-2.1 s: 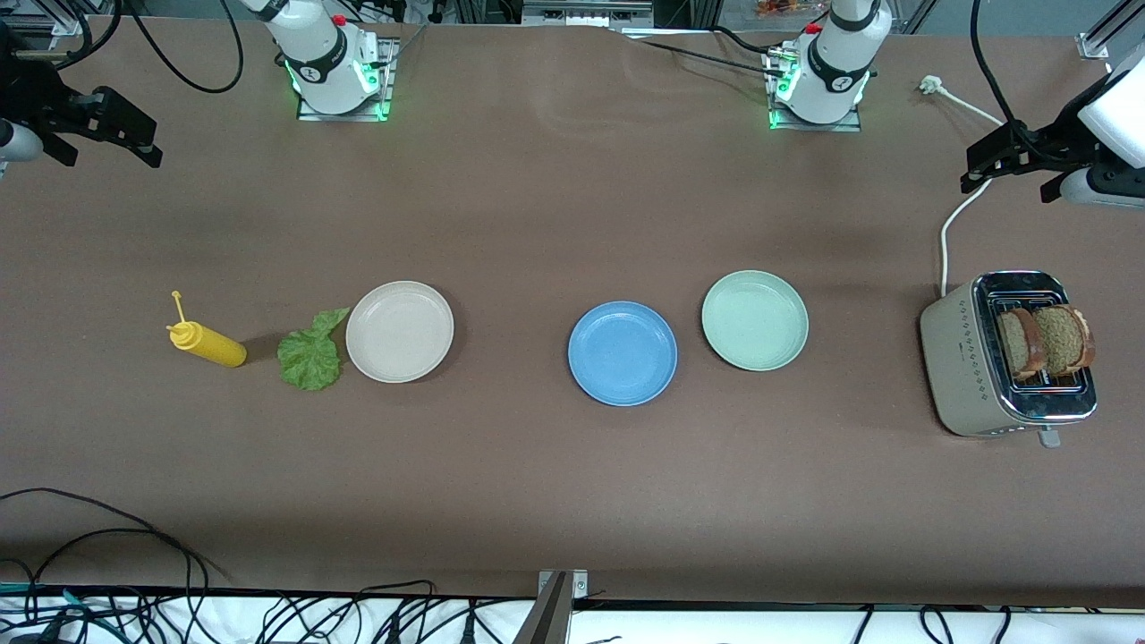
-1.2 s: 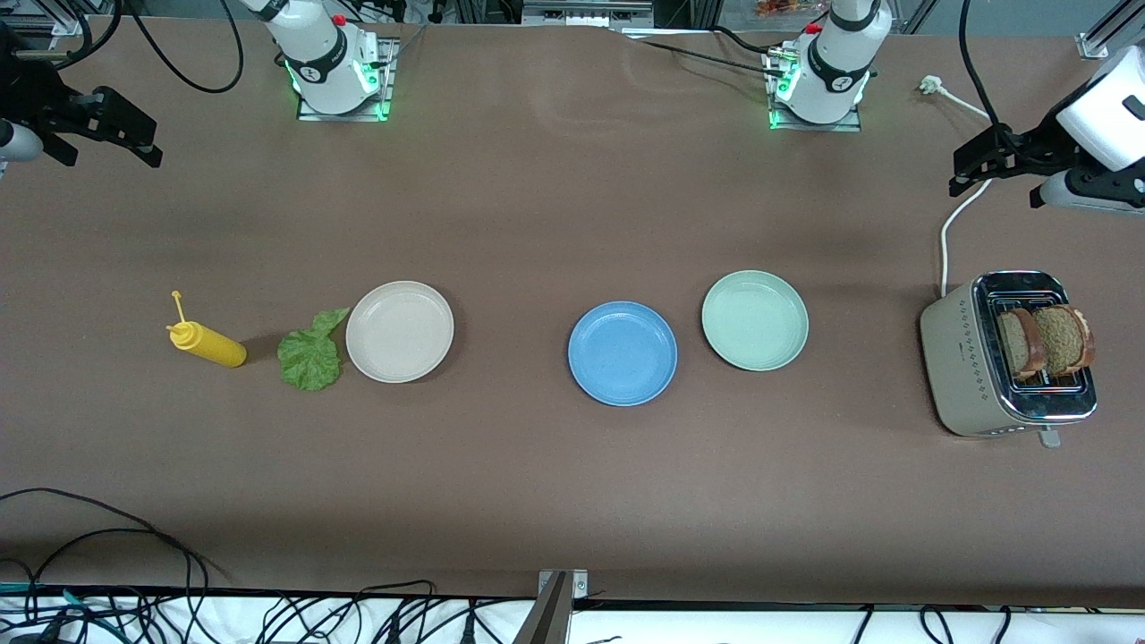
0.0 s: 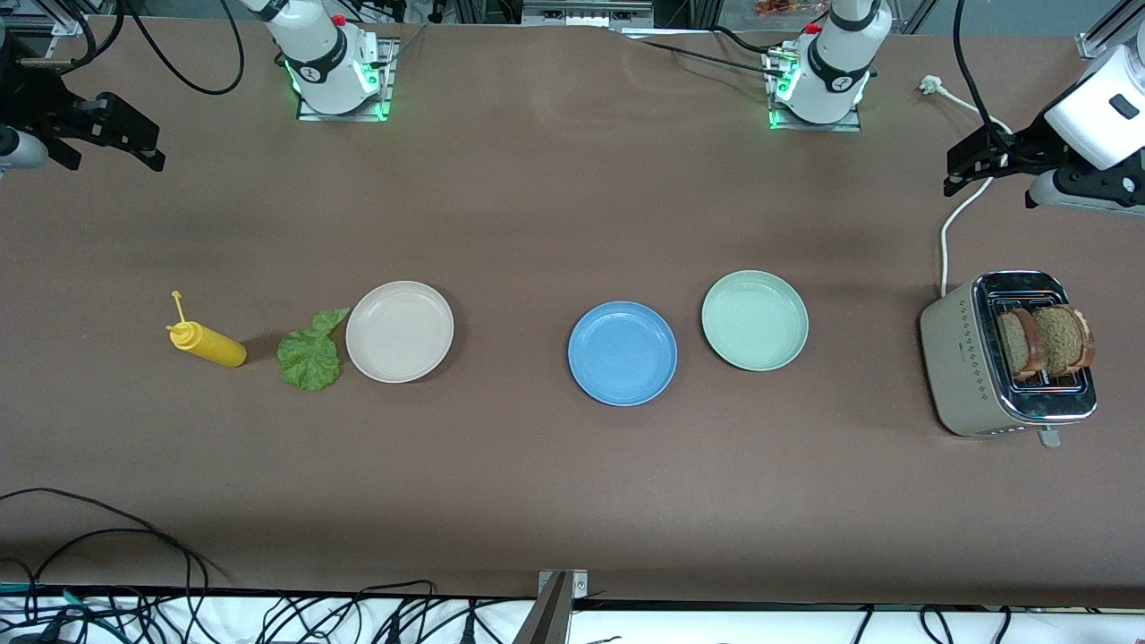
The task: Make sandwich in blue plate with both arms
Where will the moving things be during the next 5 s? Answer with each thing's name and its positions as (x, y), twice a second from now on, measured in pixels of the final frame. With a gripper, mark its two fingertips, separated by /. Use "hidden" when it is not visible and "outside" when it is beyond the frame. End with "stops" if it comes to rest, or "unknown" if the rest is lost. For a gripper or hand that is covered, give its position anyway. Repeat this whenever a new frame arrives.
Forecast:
robot's left gripper: (949, 189)/(1025, 199) (952, 193)/(1028, 204) (956, 201)/(1032, 211) (955, 206)/(1032, 216) (952, 205)/(1028, 216) (951, 206)/(1028, 217) (956, 212)/(1031, 222) (990, 263)/(1061, 266) (999, 300)/(1066, 298) (1018, 328)/(1084, 325) (1009, 344)/(1069, 342)

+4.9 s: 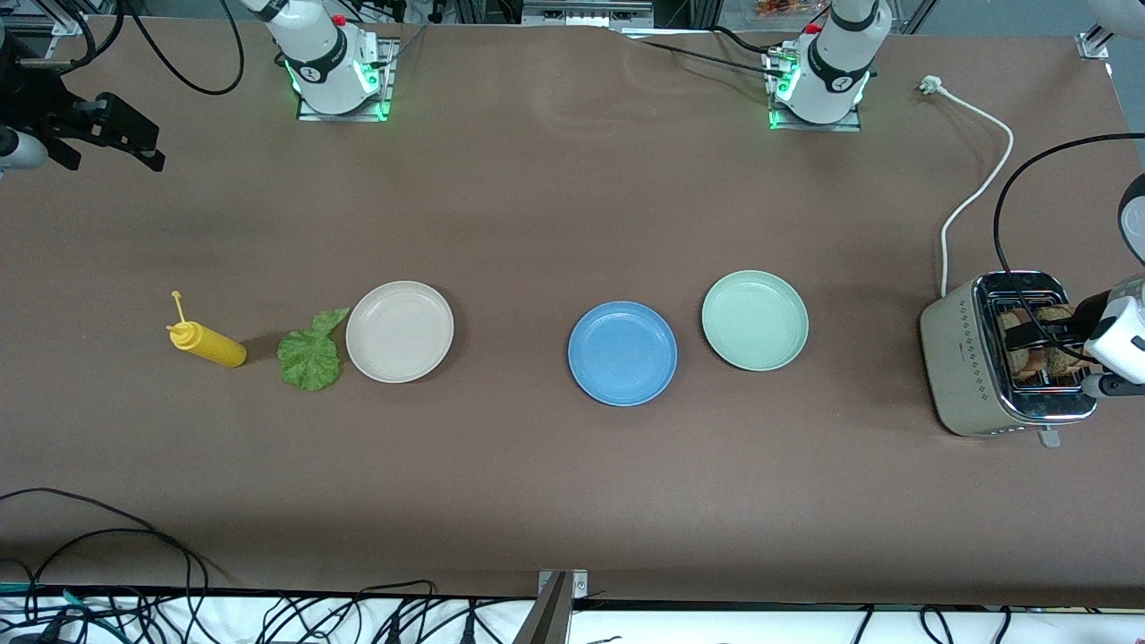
bread slice: (1014, 345) (1014, 345) (1014, 345) (1019, 346) (1027, 347) (1039, 344) (1036, 336) (974, 333) (860, 333) (765, 338) (687, 346)
robot's left gripper: (1010, 344)/(1071, 341) (1002, 346)/(1050, 344) (1006, 346)/(1043, 343) (1022, 344)/(1030, 343) (1031, 349)/(1039, 349) (1066, 345)/(1072, 344) (1077, 321)/(1084, 321) (1020, 320)/(1026, 321) (878, 318)/(883, 318) (782, 324)/(788, 324) (699, 331)/(704, 332)

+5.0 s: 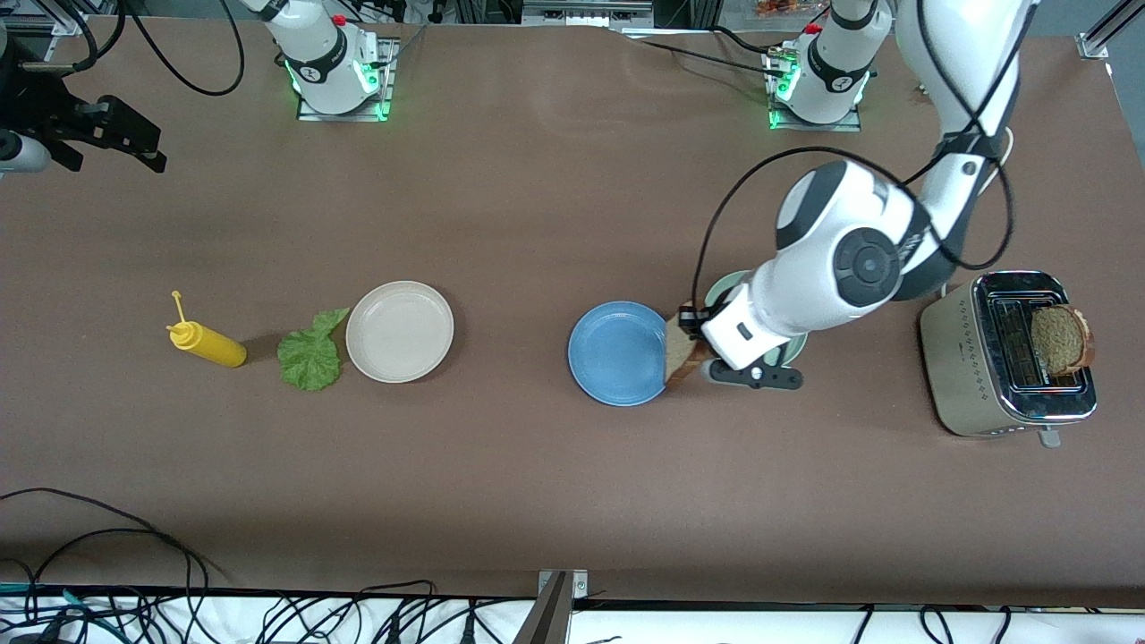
bread slice: (682, 347) (630, 352) (614, 351) (605, 349) (612, 354) (625, 354) stops
robot's left gripper: (694, 331)/(699, 332) (634, 338)/(638, 338) (622, 343)/(626, 343) (610, 335)/(616, 335) (604, 338)/(634, 336) (631, 343)/(682, 341) (675, 340)/(730, 335) (745, 327)/(804, 316) (825, 310)/(889, 302) (914, 286)/(985, 289) (956, 250)/(1029, 254)
robot's right gripper: (82, 164)/(159, 166) (85, 167)/(162, 169) (85, 167)/(162, 169) (85, 167)/(161, 169) (85, 168)/(162, 169) (87, 169)/(163, 171) (86, 170)/(162, 172) (93, 179)/(168, 180) (101, 196)/(175, 195) (164, 297)/(227, 296) (214, 360)/(269, 359)

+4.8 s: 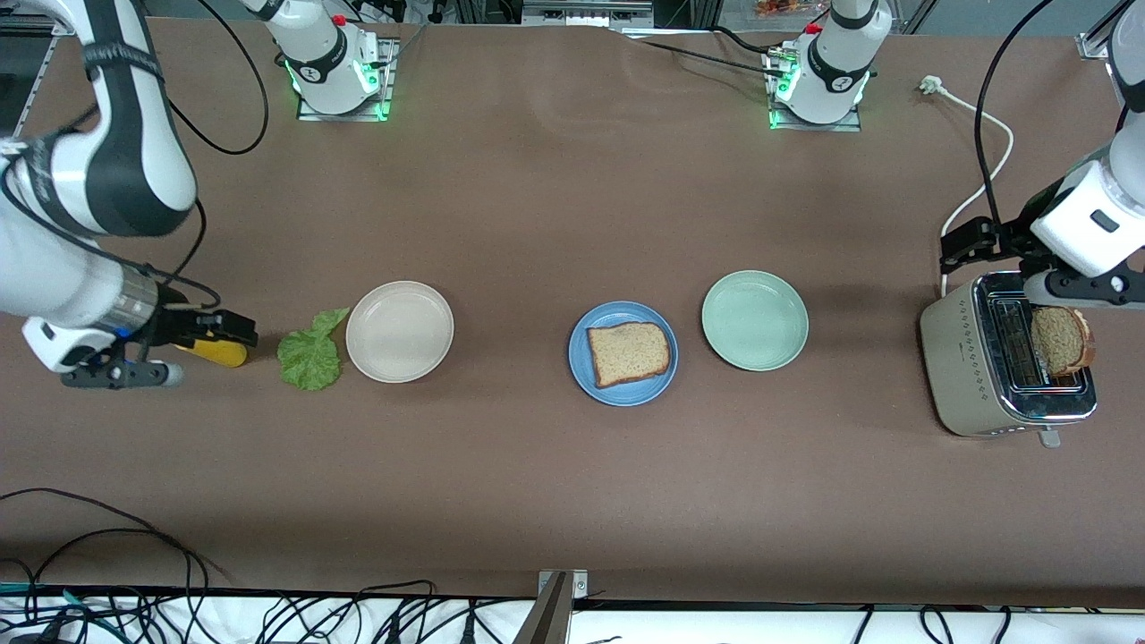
green lettuce leaf: (311, 352) (311, 352) (311, 352) (313, 352) (315, 351) (317, 350) (318, 347) (315, 346) (325, 340) (415, 303) (502, 284)
robot's left gripper: (945, 266)/(1018, 271) (958, 245)/(1031, 250) (943, 230)/(1016, 238) (940, 229)/(1014, 238) (920, 226)/(994, 237) (911, 224)/(984, 236) (911, 224)/(984, 236) (914, 225)/(987, 236) (917, 225)/(990, 236) (917, 225)/(991, 236) (907, 222)/(981, 235)
robot's right gripper: (191, 341)/(249, 340) (232, 371)/(285, 369) (266, 381)/(314, 380) (292, 371)/(338, 369) (305, 365)/(348, 363) (307, 365)/(349, 362) (320, 367)/(337, 364) (318, 359)/(324, 358) (330, 353)/(335, 352) (424, 316)/(429, 316) (511, 286)/(516, 287)

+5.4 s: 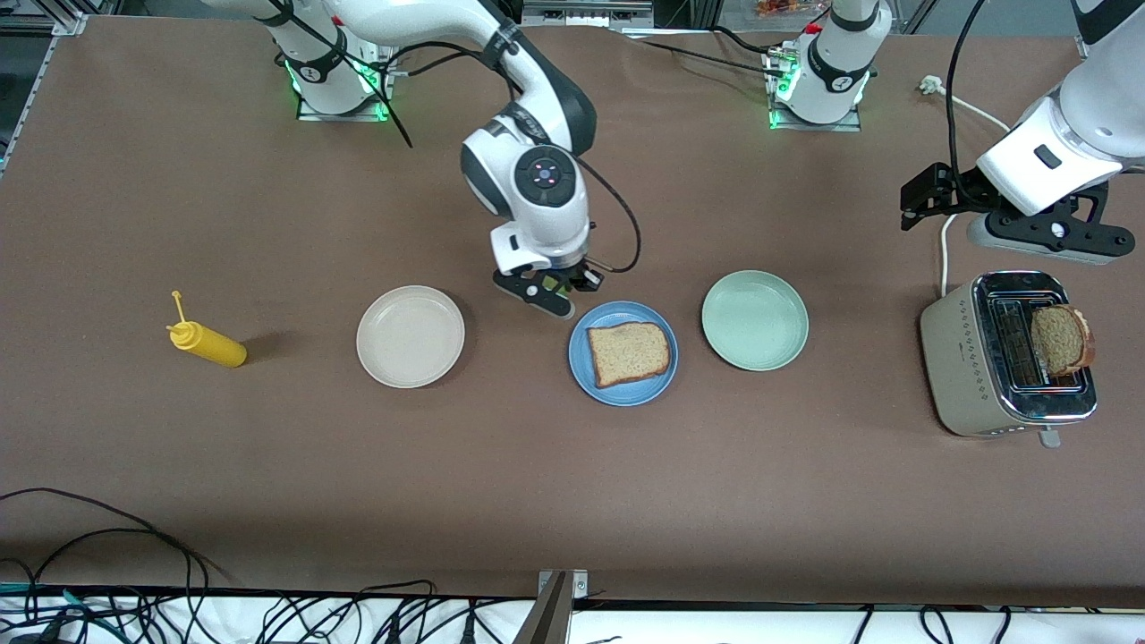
bread slice: (628, 354) (628, 354) (628, 354) (626, 355) (624, 356) (622, 355) (609, 349) (597, 344) stops
green lettuce leaf: (556, 279) (593, 291) (600, 311) (599, 323) (598, 331) (598, 335) (590, 336) (581, 332) stops
blue plate: (623, 352) (623, 352) (623, 352) (619, 353) (617, 354) (616, 353) (604, 348) (590, 343) stops
robot's left gripper: (907, 222)/(980, 235) (908, 223)/(982, 235) (916, 225)/(990, 237) (927, 236)/(1001, 246) (964, 251)/(1037, 256) (1009, 274)/(1079, 274) (1044, 298)/(1114, 296) (1059, 305)/(1126, 303) (1062, 310)/(1130, 309) (1043, 305)/(1116, 310) (1011, 285)/(1084, 293)
robot's right gripper: (564, 285)/(569, 288) (599, 299)/(603, 302) (600, 327)/(603, 331) (589, 342)/(591, 346) (602, 339)/(604, 343) (597, 355)/(600, 359) (585, 348)/(598, 368) (551, 337)/(580, 374) (559, 329)/(591, 364) (492, 341)/(539, 366) (389, 352)/(444, 362)

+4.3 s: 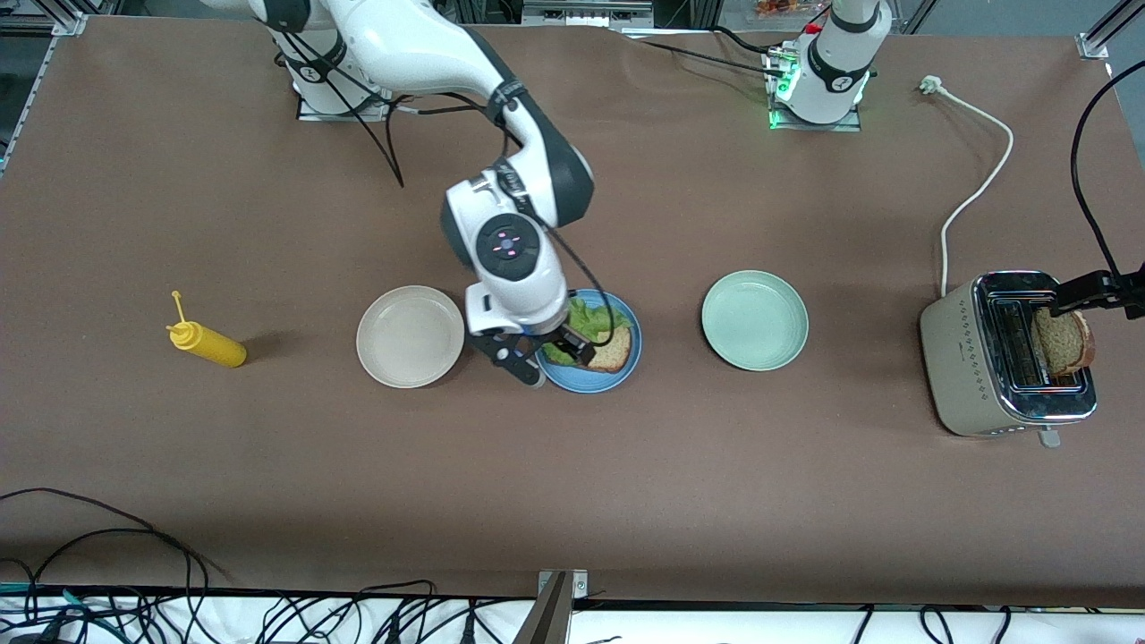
robot's left gripper: (1053, 309)/(1124, 311) (1024, 293)/(1097, 301) (998, 260)/(1071, 270) (979, 235)/(1053, 243) (975, 225)/(1048, 232) stops
robot's right gripper: (531, 328)/(574, 357) (430, 349)/(482, 366) (330, 358)/(387, 359) (255, 365)/(311, 353) (180, 352)/(231, 321) (113, 336)/(148, 287) (87, 326)/(107, 270) (120, 333)/(126, 279) (151, 337)/(152, 287) (186, 351)/(187, 303) (204, 365)/(207, 318)

